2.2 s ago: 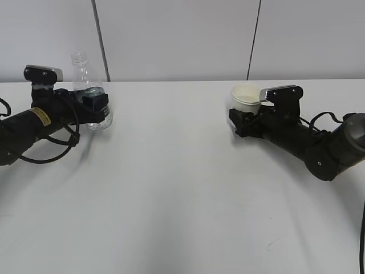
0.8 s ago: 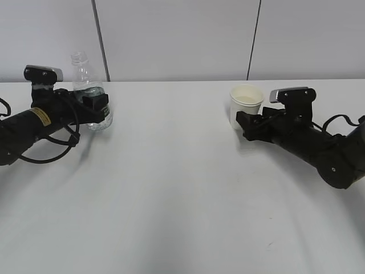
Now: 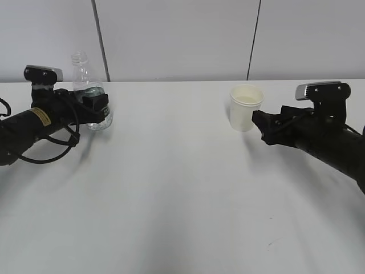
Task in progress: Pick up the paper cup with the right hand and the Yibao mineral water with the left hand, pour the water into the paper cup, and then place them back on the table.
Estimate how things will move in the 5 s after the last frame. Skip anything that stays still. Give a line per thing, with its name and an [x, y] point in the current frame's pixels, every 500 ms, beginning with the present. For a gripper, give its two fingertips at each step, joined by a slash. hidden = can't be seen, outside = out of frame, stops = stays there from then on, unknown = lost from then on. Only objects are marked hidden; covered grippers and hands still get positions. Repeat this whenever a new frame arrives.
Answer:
robot's left gripper: [93, 95]/[106, 98] [90, 94]/[110, 99] [88, 89]/[109, 94] [80, 66]/[102, 72] [68, 44]/[92, 49] [36, 7]/[63, 9] [9, 5]/[40, 3] [3, 27]/[36, 23] [6, 38]/[38, 35] [3, 46]/[35, 44] outside/[30, 71]
robot's right gripper: [256, 116]/[281, 112] [262, 104]/[288, 100] [264, 96]/[290, 91] [269, 81]/[297, 76] [272, 55]/[300, 51] [273, 17]/[302, 17] outside outside outside [322, 54]/[360, 46] [338, 59]/outside

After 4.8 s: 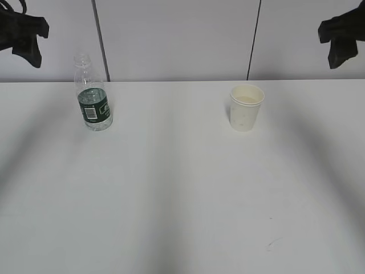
robot's left gripper: outside/[31, 59] outside/[19, 96] outside/[9, 80] outside outside stops
robot's right gripper: [334, 60]/outside [319, 71]/[361, 70] [305, 70]/[346, 73] [351, 86]/outside outside outside stops

